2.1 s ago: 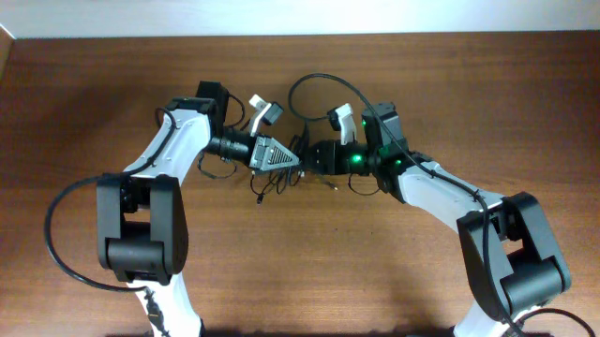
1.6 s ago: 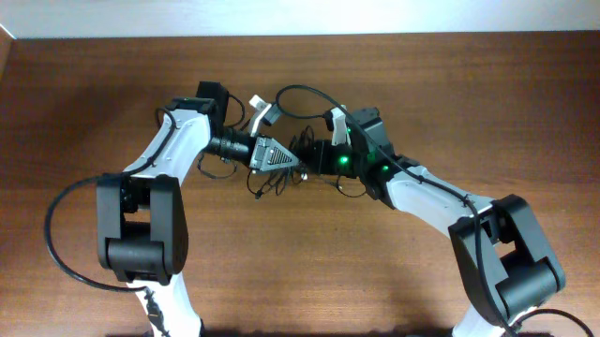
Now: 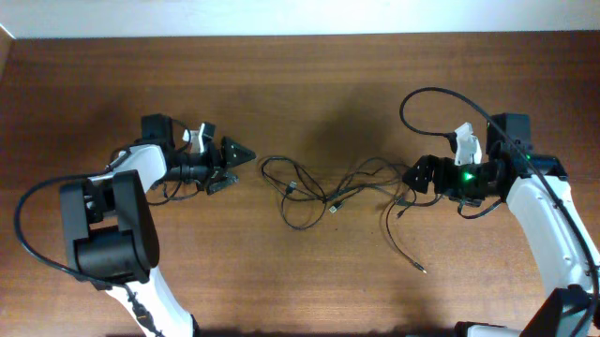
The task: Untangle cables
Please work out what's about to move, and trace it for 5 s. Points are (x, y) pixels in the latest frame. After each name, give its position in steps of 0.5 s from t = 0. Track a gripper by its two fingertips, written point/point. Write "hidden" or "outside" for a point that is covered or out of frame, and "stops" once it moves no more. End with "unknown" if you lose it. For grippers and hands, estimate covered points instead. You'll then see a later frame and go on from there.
black cable: (361, 185) (361, 190) (361, 192) (359, 192) (356, 193) (354, 192) (354, 191) (350, 188) (346, 184) (331, 155) (361, 165)
black cable: (356, 198) (336, 198) (339, 198) (340, 200) (341, 201) (341, 202) (341, 202) (339, 200) (336, 199) (339, 196) (341, 195)
robot's right gripper: (405, 178)/(439, 188) (361, 204)/(396, 209) (363, 169)/(370, 172) (344, 188)/(345, 188) (340, 172)/(346, 174) (350, 169)/(361, 172) (340, 163)/(351, 168) (341, 166)/(349, 169) (333, 165)/(335, 166) (306, 104)/(306, 104) (372, 114)/(372, 114)

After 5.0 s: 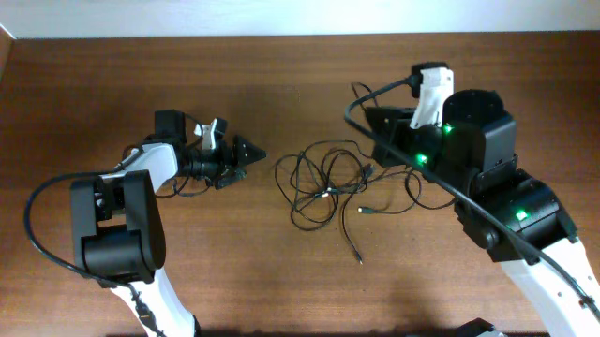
black cable: (361, 165) (403, 197) (420, 210) (420, 210) (420, 210) (414, 199) (439, 165) (507, 115) (518, 130) (537, 156) (552, 165)
black cable: (341, 195) (341, 203) (341, 206) (341, 206) (341, 206) (346, 210) (359, 212) (371, 212) stops
black cable: (322, 189) (328, 197) (330, 200) (330, 200) (330, 200) (336, 208) (343, 210) (348, 210) stops
robot's right gripper: (372, 114)/(372, 114) (537, 215)/(537, 215) (470, 210)/(499, 240) (378, 191)/(403, 219) (365, 195)/(386, 221) (382, 197)/(382, 198) (435, 108)/(436, 108) outside outside (589, 90)/outside (484, 161)/(509, 171)

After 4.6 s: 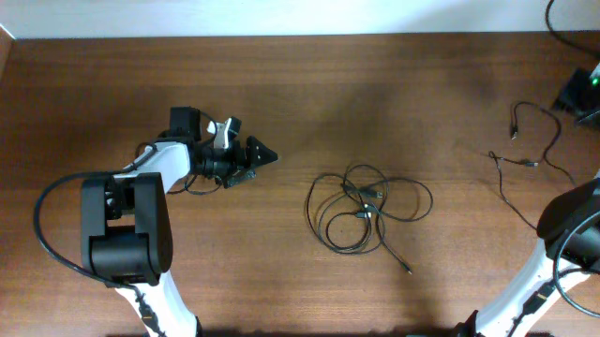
black cable: (542, 161) (554, 166) (564, 172) (561, 178) stops
robot's left gripper: (255, 173)/(277, 158) (255, 172)/(277, 157) (255, 172)/(277, 157) (255, 171)/(277, 156) (255, 171)/(277, 156) (255, 171)/(277, 156) (255, 171)/(277, 156) (255, 171)/(277, 156) (264, 169)/(264, 169) (290, 190)/(327, 194) (323, 235)/(345, 237)
robot's right gripper: (548, 110)/(569, 121) (500, 173)/(501, 173) (595, 185)/outside (512, 113)/(556, 135) (390, 173)/(430, 175) (336, 214)/(356, 207) (311, 176)/(311, 176) (304, 212)/(345, 196) (339, 171)/(379, 173) (429, 167)/(473, 183) (429, 167)/(473, 183)

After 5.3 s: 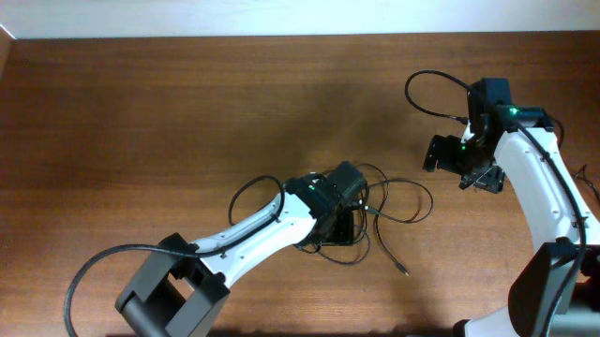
black cable: (341, 213) (339, 206) (337, 206) (337, 206) (337, 206) (337, 204) (323, 182) (323, 193) stops
robot's left gripper: (315, 237)/(346, 237) (296, 197)/(323, 191) (262, 177)/(289, 167) (300, 206)/(334, 195) (330, 213)/(356, 200) (341, 206)/(341, 206) (269, 126)/(272, 126) (258, 148)/(260, 148) (291, 191)/(300, 192) (270, 161)/(291, 163) (270, 160)/(293, 162)
robot's right gripper: (429, 167)/(473, 183) (429, 167)/(473, 183) (429, 167)/(473, 183) (429, 167)/(473, 183) (429, 167)/(473, 183) (429, 167)/(473, 183) (429, 167)/(473, 183) (429, 157)/(472, 172) (409, 157)/(448, 175) stops

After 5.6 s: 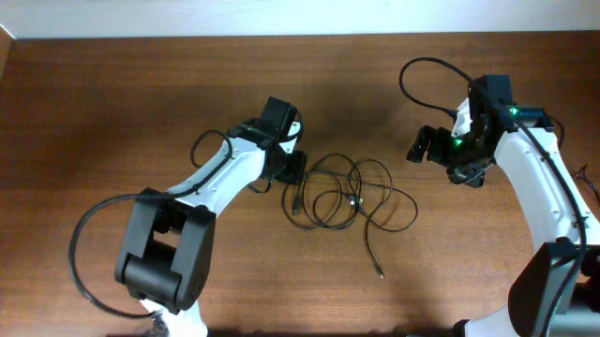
black cable: (366, 205) (366, 205) (366, 205) (366, 205) (366, 205) (366, 205) (359, 208) (349, 212) (354, 221) (370, 235) (370, 246)
black cable: (323, 193) (323, 193) (323, 192) (320, 190) (315, 187) (315, 187) (308, 191) (297, 197) (298, 201) (304, 201) (296, 198)
robot's left gripper: (279, 169)/(303, 174) (310, 187)/(328, 192) (335, 207)/(349, 214) (297, 167)/(297, 167) (244, 172)/(247, 171) (243, 171)/(248, 170) (228, 174)/(250, 165) (228, 174)/(250, 165) (228, 174)/(250, 165) (225, 175)/(227, 174) (199, 190)/(204, 185)
robot's right gripper: (409, 157)/(448, 175) (409, 156)/(448, 175) (409, 156)/(448, 175) (409, 156)/(448, 175) (409, 154)/(447, 173) (324, 179)/(357, 184) (283, 215)/(308, 211) (288, 216)/(288, 216) (353, 193)/(353, 193) (407, 181)/(407, 181) (389, 206)/(418, 200)

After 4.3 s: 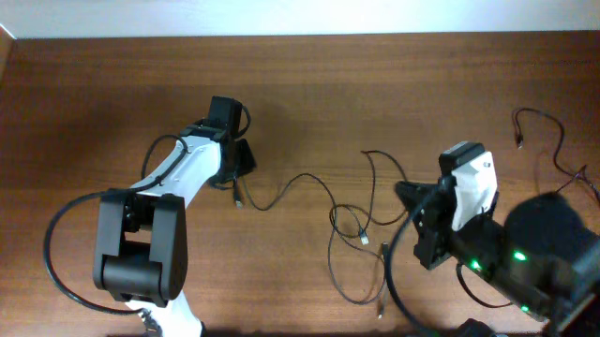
black cable: (371, 228) (367, 245) (373, 247) (373, 247) (373, 247) (373, 249) (406, 213) (472, 207) (533, 215) (511, 223) (517, 217)
black cable: (309, 202) (296, 198) (296, 198) (296, 198) (296, 198) (296, 198) (291, 203) stops
robot's left gripper: (233, 172)/(243, 168) (199, 190)/(203, 186) (198, 190)/(205, 184) (196, 193)/(211, 178) (196, 193)/(212, 178) (196, 192)/(212, 178) (197, 192)/(212, 177) (197, 192)/(212, 177) (199, 192)/(214, 177) (200, 191)/(215, 176) (231, 176)/(243, 169)
robot's right gripper: (398, 184)/(398, 184) (403, 189)/(410, 187) (347, 227)/(374, 213) (337, 232)/(365, 210) (342, 221)/(353, 212) (345, 225)/(345, 225) (352, 196)/(352, 195) (479, 154)/(480, 154) (590, 168)/(590, 168) (507, 157)/(533, 192) (377, 193)/(408, 207)

